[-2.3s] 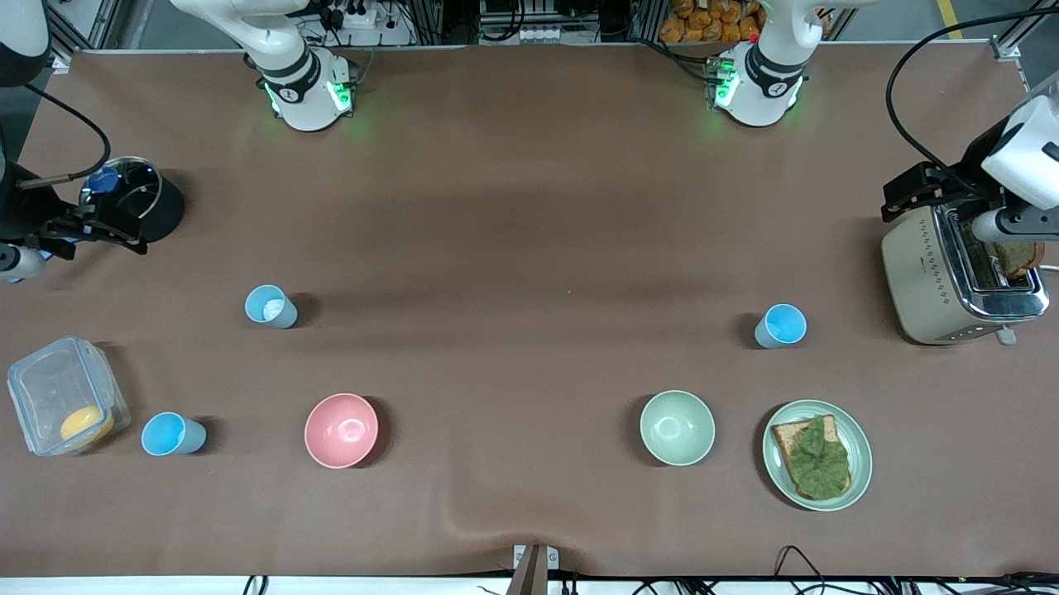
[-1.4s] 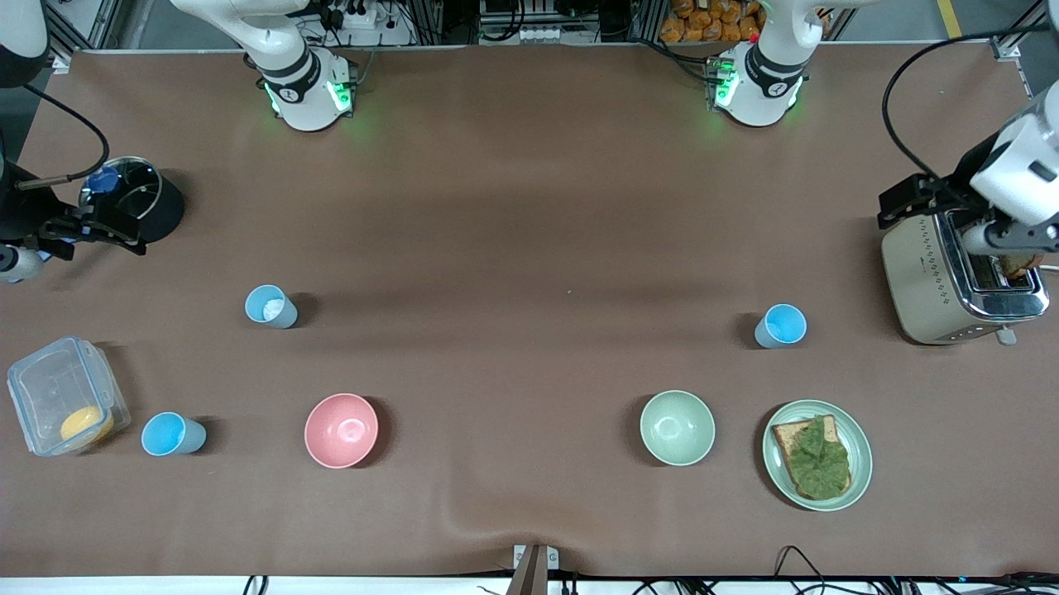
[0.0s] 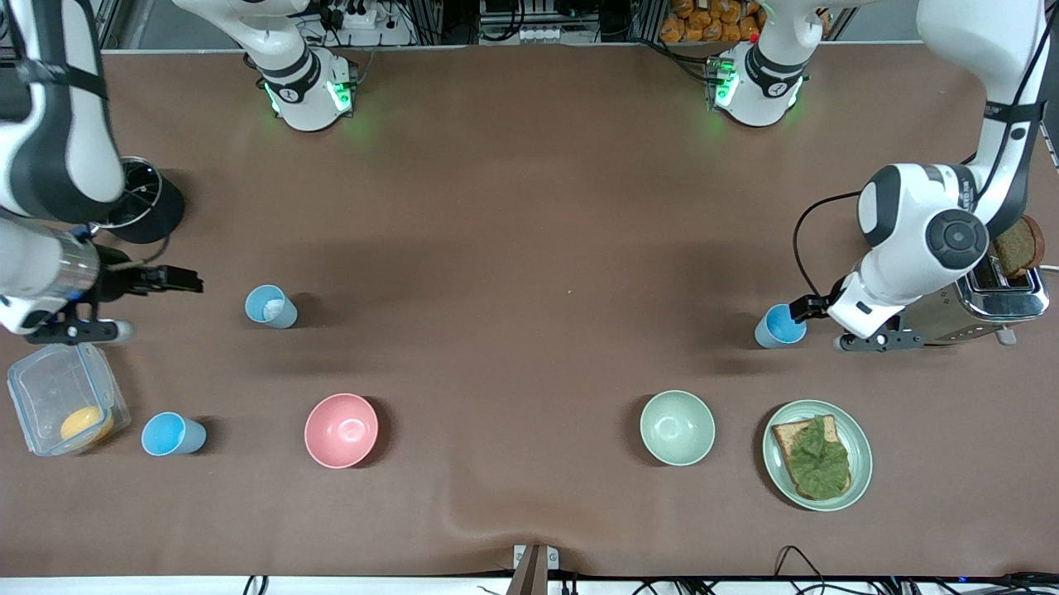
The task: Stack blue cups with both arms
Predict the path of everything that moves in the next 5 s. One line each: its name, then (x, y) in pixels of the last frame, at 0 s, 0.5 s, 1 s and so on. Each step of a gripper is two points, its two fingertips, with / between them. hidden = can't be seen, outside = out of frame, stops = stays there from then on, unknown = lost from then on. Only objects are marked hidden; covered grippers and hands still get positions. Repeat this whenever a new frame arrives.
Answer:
pale blue cup with white object inside: (271, 306) (271, 306) (271, 306) (271, 306) (271, 306) (280, 307) (359, 293) (457, 274) (497, 273) stops
blue cup: (781, 326) (781, 326) (781, 326) (781, 327) (781, 328) (781, 329) (778, 332) (775, 336) (754, 331) (702, 318) (619, 290)
robot's left gripper: (798, 320)/(846, 318) (787, 328)/(833, 326) (787, 330)/(818, 329) (797, 331)/(803, 330) (796, 331)/(799, 331) (796, 331)/(798, 331) (796, 333)/(798, 332) (792, 341)/(794, 341) (776, 334)/(779, 334) (724, 322)/(726, 322) (637, 292)/(640, 291)
robot's right gripper: (146, 288)/(198, 285) (200, 303)/(245, 300) (217, 306)/(260, 300) (222, 308)/(264, 302) (238, 307)/(261, 304) (257, 309)/(258, 309) (316, 306)/(317, 306) (441, 271)/(442, 271) (488, 264)/(489, 264) (471, 268)/(500, 272) (404, 282)/(453, 291)

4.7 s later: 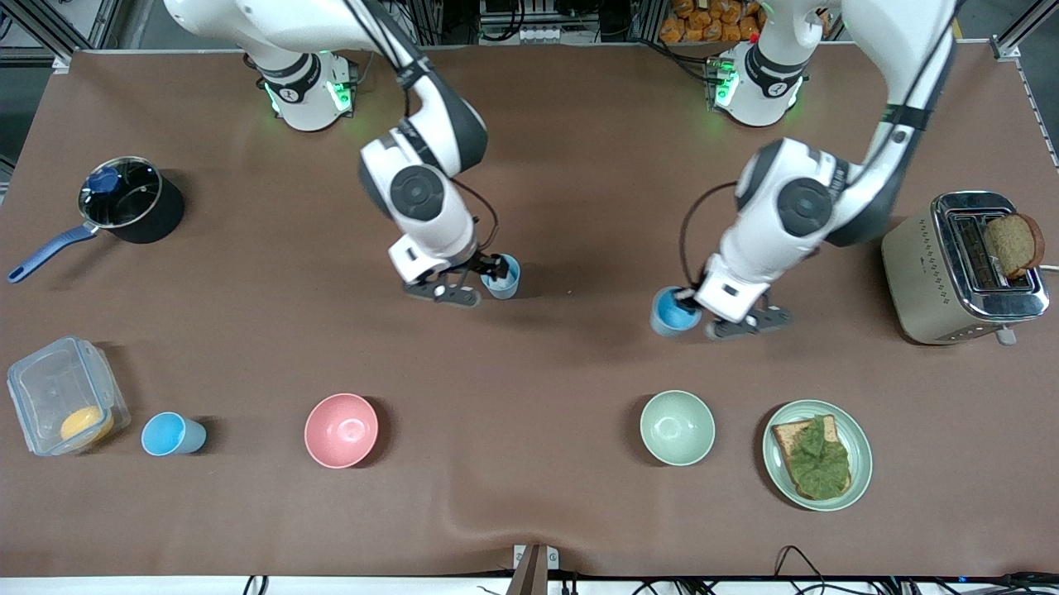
blue cup: (675, 311) (585, 277) (519, 262) (497, 271) stops
robot's left gripper: (690, 311)/(692, 311) (601, 277)/(603, 276) (524, 252)/(526, 251) (510, 261)/(511, 260) (515, 258)/(516, 257) (515, 285)/(537, 271) (674, 322)/(729, 301) (786, 293)/(850, 284) (865, 266)/(937, 264) (885, 254)/(956, 250) (874, 216)/(944, 214)
robot's right gripper: (451, 268)/(493, 276) (351, 285)/(402, 291) (180, 238)/(236, 237) (126, 224)/(189, 222) (105, 228)/(170, 229) (98, 228)/(165, 228) (102, 228)/(169, 228) (91, 232)/(158, 227) (64, 245)/(131, 234) stops

